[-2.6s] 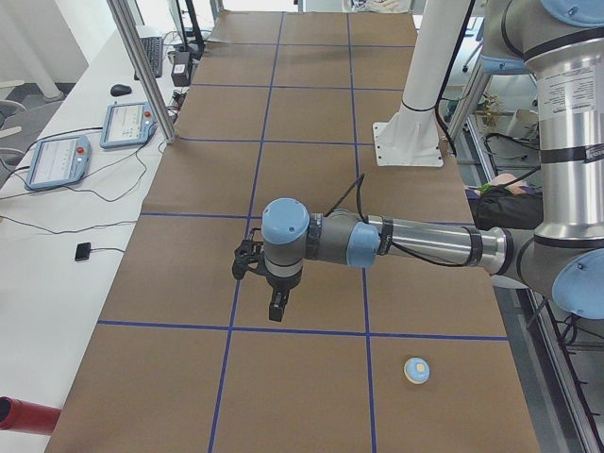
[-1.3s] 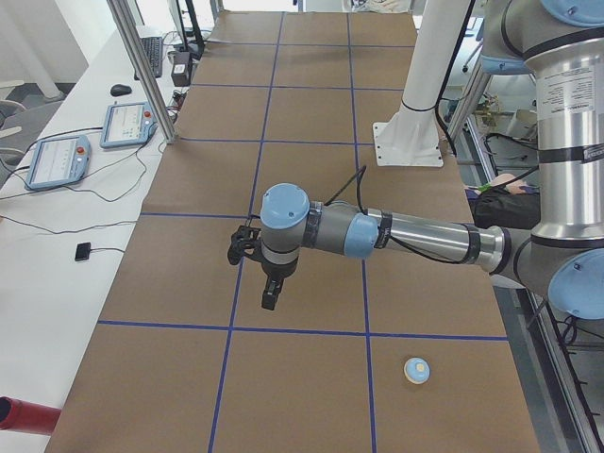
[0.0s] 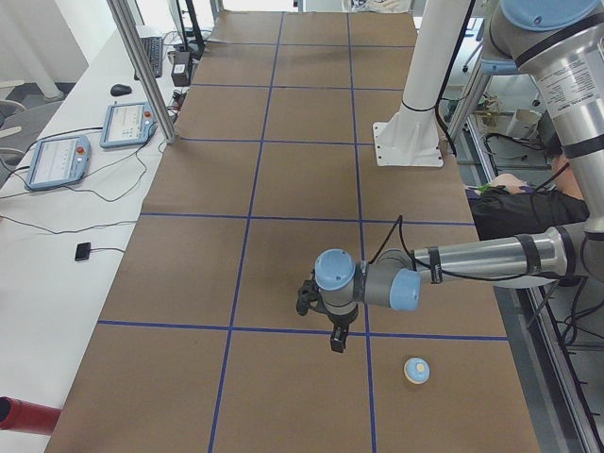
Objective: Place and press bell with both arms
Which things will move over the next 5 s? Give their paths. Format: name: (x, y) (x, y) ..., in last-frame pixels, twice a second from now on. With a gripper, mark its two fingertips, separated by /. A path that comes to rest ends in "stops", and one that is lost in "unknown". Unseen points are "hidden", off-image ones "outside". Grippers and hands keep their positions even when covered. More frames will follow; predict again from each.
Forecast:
robot's left gripper: (342, 346)/(350, 316) (387, 373)/(393, 341) (402, 382)/(408, 349) (403, 380)/(409, 348) (403, 385)/(408, 353) (409, 386)/(412, 354) (413, 385)/(415, 352) (417, 383)/(419, 351) (419, 385)/(421, 354) (418, 385)/(420, 354) (417, 380)/(419, 357)

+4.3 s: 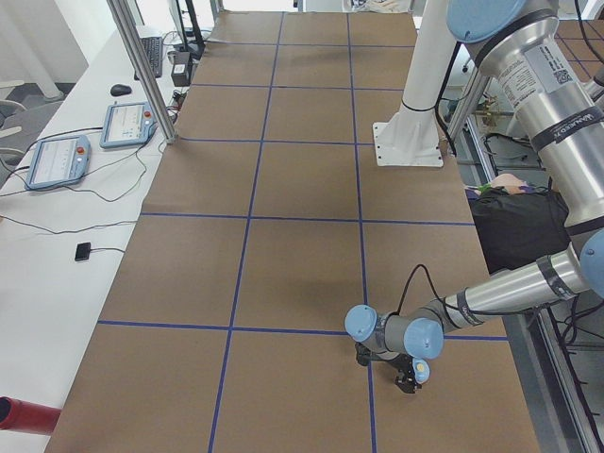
small blue and white bell: (416, 370) (415, 367) (412, 360) (397, 321) (377, 279) (343, 230) (315, 189) (298, 163) (280, 138) stops
robot's left gripper: (418, 386)/(420, 354) (418, 381)/(420, 358) (415, 374)/(418, 352) (402, 333)/(404, 312) (372, 282)/(373, 262) (342, 238)/(343, 221) (307, 193)/(309, 178) (284, 162)/(285, 150) (280, 144)/(280, 134) stops

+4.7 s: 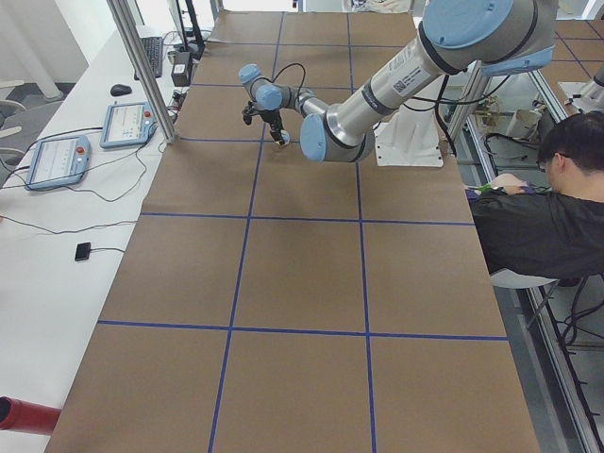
robot's left gripper: (283, 145)/(283, 135) (283, 145)/(284, 133) (278, 143)/(279, 128) (263, 135)/(265, 120) (255, 153)/(260, 135) (248, 191)/(260, 171) (249, 243)/(265, 220) (275, 302)/(288, 273) (308, 328)/(318, 295) stops
robot's right gripper: (293, 10)/(290, 2) (293, 10)/(290, 2) (292, 9)/(288, 2) (287, 9)/(284, 2) (281, 17)/(278, 11) (272, 37)/(270, 31) (273, 74)/(271, 65) (269, 106)/(269, 94) (264, 124)/(265, 112) (266, 125)/(266, 124) (270, 129)/(270, 129)

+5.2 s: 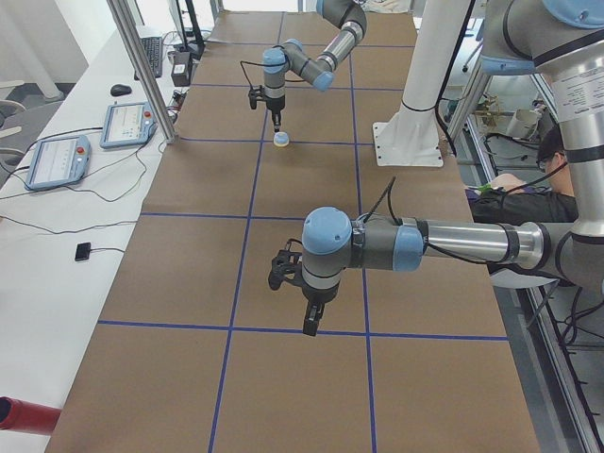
robot's left gripper: (312, 330)/(321, 298) (312, 331)/(321, 298) (312, 331)/(321, 298) (313, 330)/(321, 297) (313, 318)/(319, 284) (313, 315)/(319, 281) (314, 316)/(319, 282) (319, 323)/(323, 288) (325, 328)/(327, 292) stops
robot's right gripper: (271, 131)/(271, 131) (273, 132)/(273, 132) (271, 129)/(271, 129) (265, 122)/(265, 115) (256, 96)/(256, 85) (250, 53)/(248, 44) (265, 17)/(262, 11) (289, 5)/outside (298, 4)/outside (295, 7)/outside (294, 8)/(293, 1)

